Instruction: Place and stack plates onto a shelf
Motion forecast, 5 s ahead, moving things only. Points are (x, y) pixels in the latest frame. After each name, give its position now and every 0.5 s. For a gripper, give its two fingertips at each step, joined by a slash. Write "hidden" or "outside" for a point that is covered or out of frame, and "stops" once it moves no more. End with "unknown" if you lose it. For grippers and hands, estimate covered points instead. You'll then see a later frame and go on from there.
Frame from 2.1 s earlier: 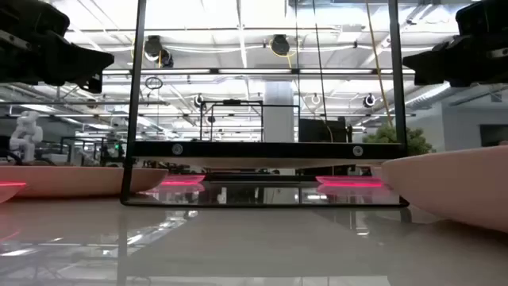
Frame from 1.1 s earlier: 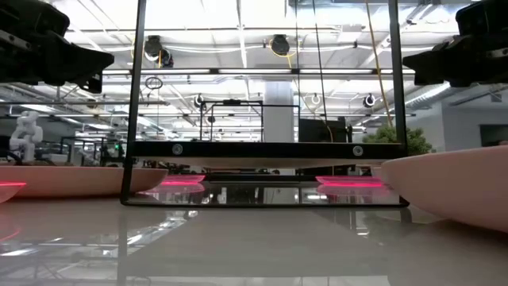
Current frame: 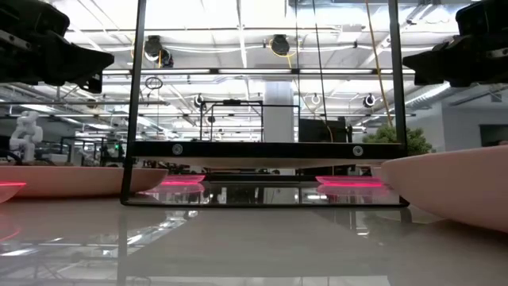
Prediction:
robot's left gripper: (112, 59)/(112, 59) (112, 59)/(112, 59) (112, 59)/(112, 59) (112, 59)/(112, 59) (112, 59)/(112, 59) (112, 59)/(112, 59) (112, 59)/(112, 59) (112, 60)/(112, 59) (112, 52)/(112, 51) (113, 39)/(113, 38) (125, 5)/(125, 5)
robot's right gripper: (406, 72)/(406, 72) (406, 72)/(406, 72) (406, 73)/(406, 73) (404, 41)/(404, 41) outside outside outside outside (383, 45)/(383, 45) (381, 76)/(381, 76) (382, 82)/(382, 82)

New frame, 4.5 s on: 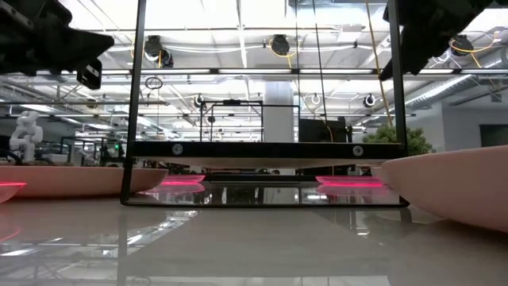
beige plate: (443, 177) (443, 177) (443, 177) (443, 177) (443, 177) (443, 177) (443, 177) (443, 177) (442, 173) (434, 145) (399, 94)
robot's left gripper: (113, 39)/(113, 38) (125, 5)/(125, 5) (159, 60)/(158, 60) (163, 82)/(163, 81) (158, 73)/(158, 73) (158, 73)/(158, 73) (158, 72)/(158, 72) (162, 67)/(162, 67) (163, 65)/(163, 65) (165, 62)/(165, 61) (170, 61)/(170, 61)
robot's right gripper: (381, 76)/(381, 76) (382, 82)/(382, 82) (381, 81)/(381, 81) (368, 72)/(368, 72) (417, 107)/(417, 107) outside outside outside outside (495, 136)/(495, 136) (451, 81)/(451, 81)

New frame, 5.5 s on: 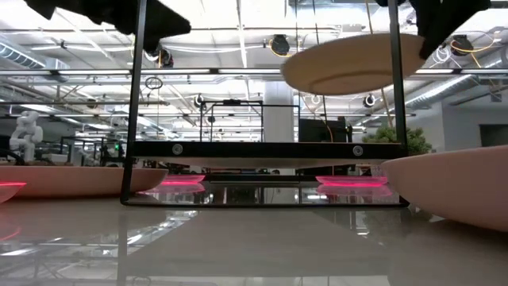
beige plate: (354, 64) (306, 21) (287, 18) (279, 13) (271, 13) (261, 25) (246, 55) (245, 83) (252, 72) (259, 86) (266, 99)
robot's left gripper: (192, 29)/(190, 24) outside outside/(205, 3) (227, 10)/(218, 14) (216, 10)/(212, 12) (214, 18)/(210, 19) (184, 42)/(179, 43) (180, 83)/(174, 86) (180, 80)/(174, 83) (195, 100)/(189, 103) (203, 99)/(189, 105)
robot's right gripper: (421, 60)/(421, 60) (382, 34)/(382, 34) (361, 32)/(361, 32) (352, 27)/(352, 27) (339, 28)/(333, 28) outside outside outside/(367, 13) stops

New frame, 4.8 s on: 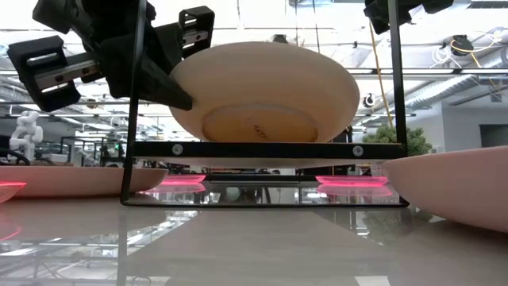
beige plate: (264, 95) (270, 106) (277, 118) (276, 122) stops
robot's left gripper: (195, 101)/(190, 104) (209, 95)/(185, 106) (211, 96)/(189, 102) (216, 91)/(198, 100) (183, 81)/(170, 86) (175, 97)/(168, 101) (181, 90)/(177, 93) (190, 86)/(189, 88) (194, 83)/(194, 83) stops
robot's right gripper: outside/(364, 13) outside/(364, 13) (393, 44)/(375, 53) (395, 105)/(392, 106) (374, 126)/(374, 126) (374, 114)/(374, 114) (366, 105)/(366, 105) (372, 143)/(372, 143) (371, 168)/(368, 164) (368, 183)/(365, 177) (368, 181)/(368, 181)

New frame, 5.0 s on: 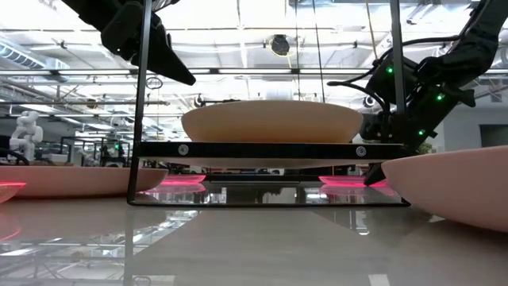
small translucent pink plate: (355, 180) (353, 167) (342, 133) (322, 102) (299, 78) (275, 81) (259, 104) (261, 118) (262, 126) stops
robot's left gripper: (195, 81)/(194, 82) (195, 81)/(194, 82) (195, 82)/(194, 82) (195, 82)/(194, 82) (195, 82)/(194, 83) (195, 82)/(194, 82) (190, 87)/(189, 88) stops
robot's right gripper: (368, 181)/(368, 181) (361, 165)/(361, 165) (345, 132)/(345, 132) (325, 91)/(325, 91) (314, 72)/(314, 72) (301, 73)/(301, 73) (286, 106)/(286, 106) (281, 129)/(281, 129) (282, 127)/(282, 127) (277, 140)/(277, 140) (282, 145)/(277, 142)

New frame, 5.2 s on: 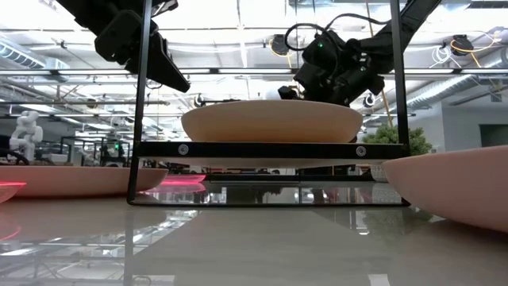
large pale pink plate: (67, 181) (67, 181) (67, 181) (67, 181) (67, 181) (67, 181) (68, 181) (70, 181) (66, 177) (69, 135) (109, 76)
robot's left gripper: (189, 88)/(188, 90) (189, 89)/(188, 90) (172, 102)/(170, 101) (132, 110)/(124, 106) (54, 101)/(19, 91) outside outside outside outside outside (39, 79)/(35, 80)
robot's right gripper: (282, 145)/(277, 140) (287, 123)/(284, 120) (330, 79)/(327, 80) (364, 75)/(359, 79) (378, 73)/(372, 78) (380, 57)/(374, 64) (380, 51)/(373, 58) (380, 51)/(373, 58) (380, 51)/(373, 58) (381, 52)/(373, 59) (386, 59)/(378, 65)

